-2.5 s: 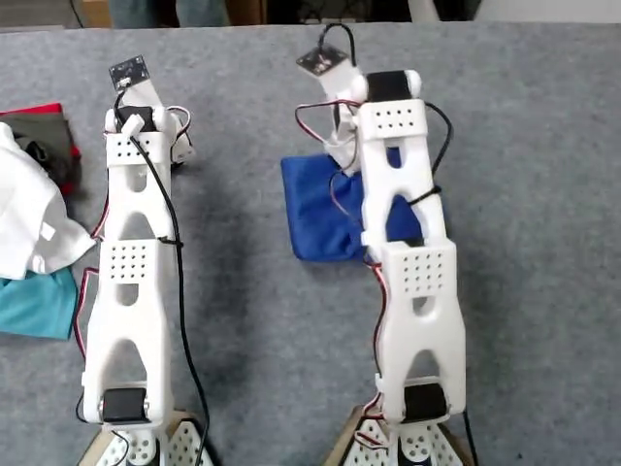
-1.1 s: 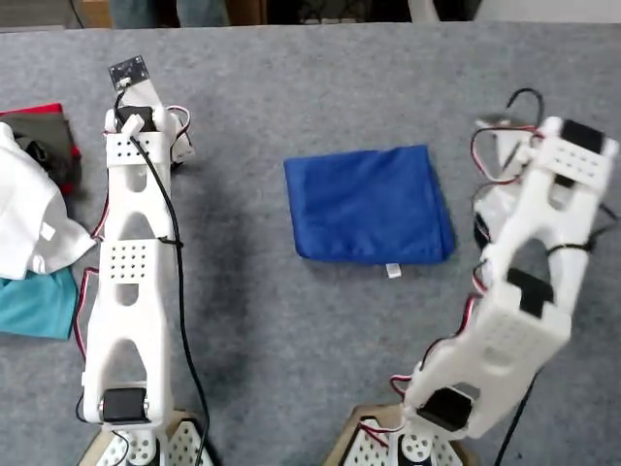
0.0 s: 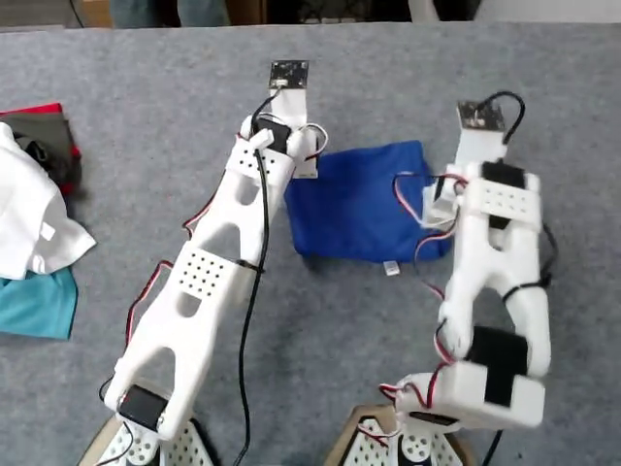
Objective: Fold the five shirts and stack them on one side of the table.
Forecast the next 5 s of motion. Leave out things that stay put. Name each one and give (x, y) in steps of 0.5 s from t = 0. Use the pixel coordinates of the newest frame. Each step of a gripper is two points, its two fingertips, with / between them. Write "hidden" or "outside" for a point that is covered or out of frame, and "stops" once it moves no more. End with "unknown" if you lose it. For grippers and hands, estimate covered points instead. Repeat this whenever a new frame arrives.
blue shirt: (366, 203) (365, 205) (365, 206) (365, 206) (365, 206) (364, 205) (363, 205) (366, 190) (396, 165) (470, 168) (490, 180)
left gripper: (302, 182)/(292, 180) (287, 171)/(276, 169) (270, 162)/(259, 160) (263, 161)/(253, 159) (261, 160)/(251, 158) (259, 159)/(249, 158) (257, 158)/(246, 157) (255, 157)/(244, 156) (248, 154)/(238, 153) (248, 154)/(238, 153) (243, 152)/(232, 151)
right gripper: (436, 213)/(438, 228) (434, 214)/(437, 234) (432, 213)/(433, 243) (434, 213)/(429, 250) (427, 194)/(423, 226) (417, 198)/(414, 220) (408, 208)/(404, 222) (405, 190)/(403, 198) (431, 146)/(429, 155) (511, 155)/(508, 164) (528, 163)/(523, 172)

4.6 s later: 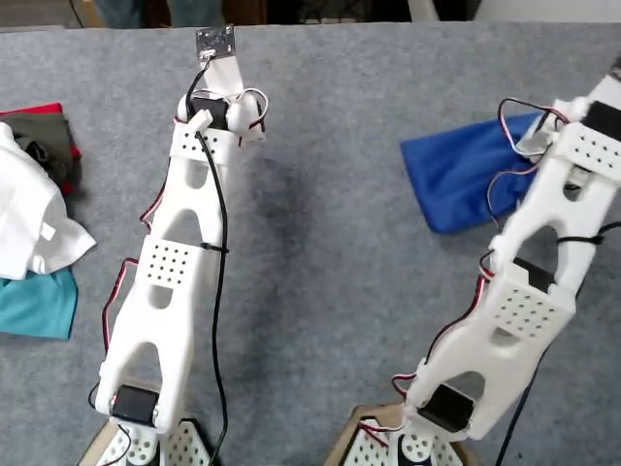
blue shirt: (484, 168) (491, 183) stops
white printed shirt: (27, 216) (27, 216) (27, 216) (23, 217) (46, 223) (176, 248) (253, 271) (252, 283) stops
left gripper: (248, 153)/(238, 152) (242, 151)/(231, 150) (52, 170)/(37, 176) outside outside outside (262, 253)/(250, 240) (202, 273)/(184, 257) (155, 259)/(138, 258) (188, 260)/(175, 256) (203, 265)/(191, 259)
right gripper: (527, 157)/(524, 166) (528, 164)/(523, 174) (540, 131)/(532, 149) (512, 122)/(505, 142) (490, 117)/(483, 138) (487, 129)/(480, 151) (455, 141)/(450, 163) (378, 157)/(377, 178) (333, 172)/(334, 189) (337, 173)/(338, 189) (339, 174)/(340, 189)

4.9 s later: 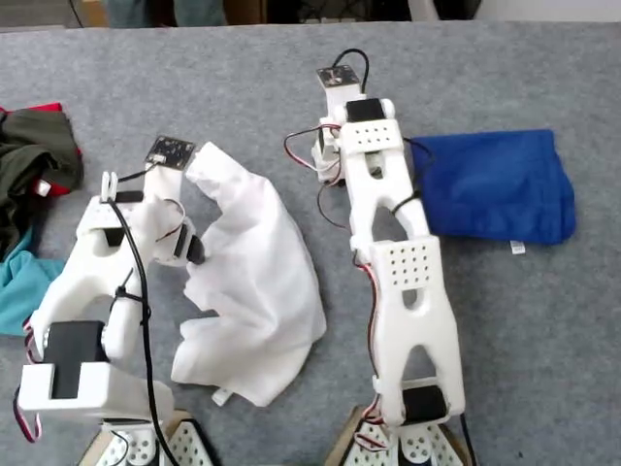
white printed shirt: (252, 283) (252, 283) (250, 282) (216, 273) (191, 282) (196, 284) (213, 280) (217, 281) stops
left gripper: (202, 261)/(189, 256) (206, 280)/(196, 271) (197, 274)/(190, 268) (76, 257)/(71, 255) outside (75, 240)/(69, 238) (107, 237)/(100, 235) (120, 248)/(113, 244) (115, 255)/(108, 251) stops
right gripper: (339, 174)/(340, 189) (339, 174)/(340, 189) (339, 174)/(340, 189) (284, 188)/(285, 202) (251, 206)/(252, 218) (295, 199)/(296, 209) (350, 215)/(352, 235) (348, 182)/(350, 208) (316, 159)/(318, 177) (303, 168)/(305, 178) (310, 167)/(311, 176)

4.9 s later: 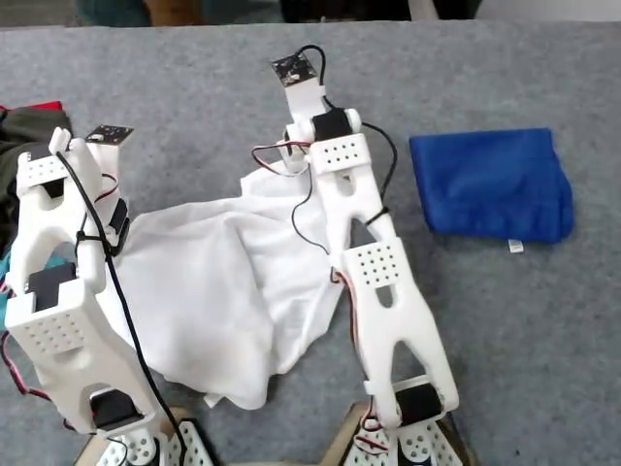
white printed shirt: (219, 279) (219, 279) (249, 194) (283, 136) (316, 173) (288, 157) (334, 158) (287, 159) (250, 164) (255, 181) (259, 209)
left gripper: (115, 254)/(109, 250) (115, 254)/(109, 250) (86, 178)/(79, 176) (51, 142)/(44, 143) (15, 231)/(10, 235) (55, 173)/(49, 175) outside outside (87, 112)/(80, 111) (103, 145)/(95, 144) (134, 227)/(126, 226)
right gripper: (310, 167)/(311, 176) (310, 167)/(311, 176) outside outside (599, 5)/(609, 9) outside outside outside outside (357, 53)/(360, 62) (360, 101)/(362, 111)

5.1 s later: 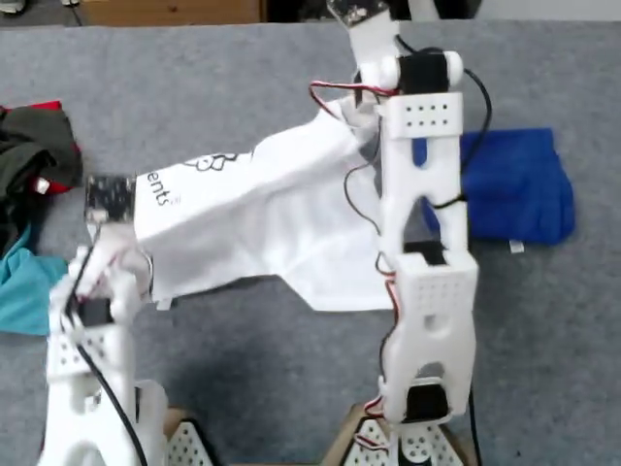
white printed shirt: (260, 216) (255, 220) (255, 226) (254, 228) (253, 229) (253, 230) (252, 232) (252, 236) stops
left gripper: (143, 249)/(135, 249) (152, 282)/(145, 281) (151, 292)/(143, 289) (155, 310)/(134, 298) (154, 305)/(126, 291) (145, 264)/(121, 259) (138, 229)/(116, 231) (136, 221)/(114, 223) (135, 216)/(114, 218) stops
right gripper: (361, 117)/(363, 127) (378, 197)/(379, 207) (391, 252)/(392, 262) (389, 254)/(390, 271) (373, 252)/(374, 272) (337, 244)/(340, 264) (308, 241)/(314, 260) (311, 256)/(319, 276) (306, 277)/(321, 303) (295, 296)/(319, 329) (297, 294)/(319, 326)

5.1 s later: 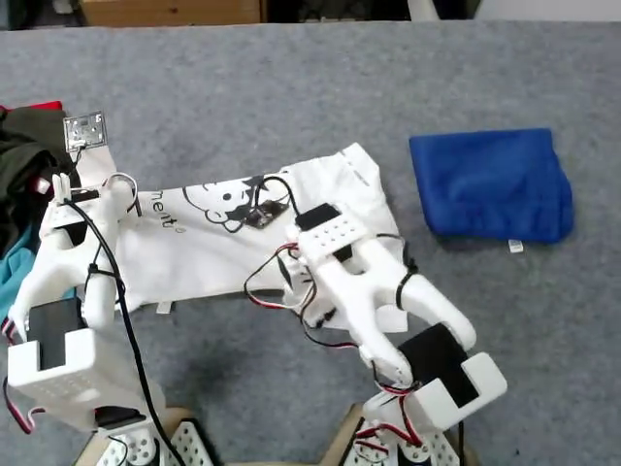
white printed shirt: (252, 239) (252, 239) (253, 229) (254, 222) stops
right gripper: (297, 294)/(319, 325) (324, 210)/(334, 229) (349, 153)/(352, 165) (351, 141)/(355, 156) (345, 160)/(349, 176) (365, 151)/(368, 168) (353, 216)/(361, 236) (342, 281)/(355, 305) (343, 280)/(354, 301) (347, 263)/(354, 279) (350, 245)/(355, 257)

